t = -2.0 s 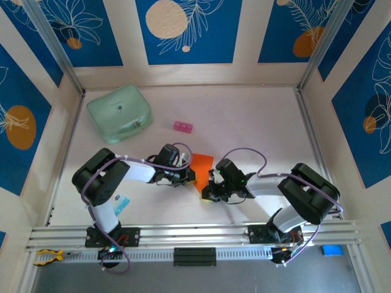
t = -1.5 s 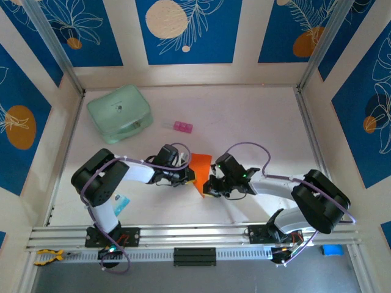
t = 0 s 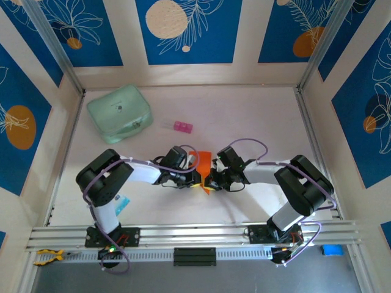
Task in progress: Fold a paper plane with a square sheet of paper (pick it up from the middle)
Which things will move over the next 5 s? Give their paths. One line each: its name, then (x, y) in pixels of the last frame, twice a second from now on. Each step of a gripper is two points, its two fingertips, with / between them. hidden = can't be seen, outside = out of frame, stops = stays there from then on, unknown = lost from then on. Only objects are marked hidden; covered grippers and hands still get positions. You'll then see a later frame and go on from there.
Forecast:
robot's left gripper: (201, 182)/(201, 182) (195, 176)/(195, 176) (187, 170)/(188, 170) (184, 164)/(185, 164) (196, 173)/(196, 172) (194, 174)/(194, 174) (194, 174)/(194, 174) (194, 174)/(194, 174) (189, 173)/(192, 172) (183, 170)/(190, 167) (183, 171)/(190, 167)
robot's right gripper: (206, 186)/(206, 186) (206, 186)/(206, 186) (207, 186)/(207, 186) (208, 187)/(208, 187) (209, 187)/(209, 187) (200, 179)/(201, 179) (200, 184)/(200, 184) (211, 190)/(211, 190) (215, 180)/(220, 181) (208, 173)/(213, 175) (206, 172)/(211, 174)

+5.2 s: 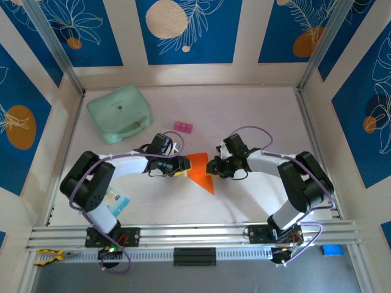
robot's left gripper: (183, 171)/(190, 168) (183, 171)/(190, 168) (183, 172)/(190, 169) (185, 169)/(193, 165) (186, 168)/(193, 163) (188, 168)/(193, 165) (191, 165)/(191, 165) (187, 167)/(188, 167) stops
robot's right gripper: (207, 172)/(211, 173) (208, 172)/(211, 173) (209, 173)/(209, 173) (209, 172)/(209, 172) (209, 171)/(210, 171) (211, 171)/(211, 171) (213, 171)/(220, 174) (215, 170)/(230, 174) (217, 169)/(232, 175) (215, 172)/(230, 175) (226, 173)/(238, 177)

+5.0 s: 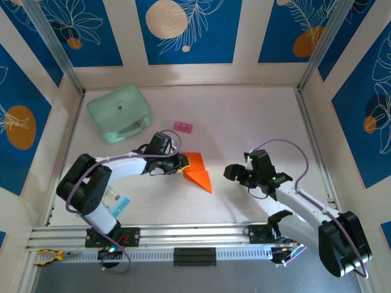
robot's left gripper: (186, 167)/(189, 165) (191, 163)/(194, 161) (193, 160)/(194, 159) (193, 160)/(194, 159) (192, 161)/(195, 159) (187, 164)/(194, 159) (190, 163)/(191, 162) stops
robot's right gripper: (226, 173)/(238, 177) (209, 187)/(217, 181) (205, 184)/(211, 178) (204, 183)/(209, 177) (206, 181)/(209, 178) (206, 181)/(208, 179) (206, 180)/(209, 178) (207, 181)/(211, 178) stops

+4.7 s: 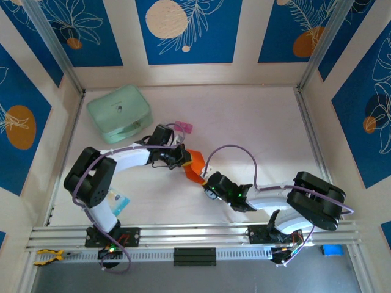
robot's left gripper: (191, 161)/(192, 161) (192, 161)/(192, 161) (192, 161)/(192, 161) (192, 161)/(192, 161) (187, 162)/(193, 157) (184, 161)/(191, 157) (185, 162)/(189, 158) (187, 163)/(188, 163) (196, 166)/(197, 166) (199, 167)/(199, 167) (199, 166)/(200, 166)
robot's right gripper: (207, 182)/(212, 177) (208, 180)/(212, 177) (208, 179)/(211, 177) (208, 179)/(210, 177) (208, 181)/(209, 180) (205, 181)/(206, 180) stops

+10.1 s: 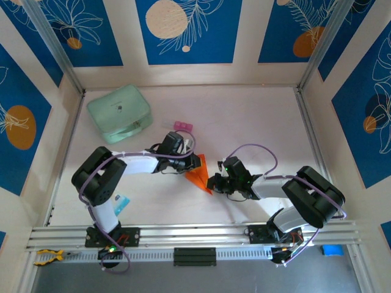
robot's right gripper: (207, 185)/(208, 185) (208, 185)/(208, 185) (207, 185)/(208, 185) (207, 185)/(208, 185) (208, 186)/(209, 187) (210, 188)/(210, 189) (211, 190)/(213, 191) (212, 191)/(213, 191) (213, 191)/(214, 192) (213, 192)/(214, 192) (209, 182)/(210, 183)

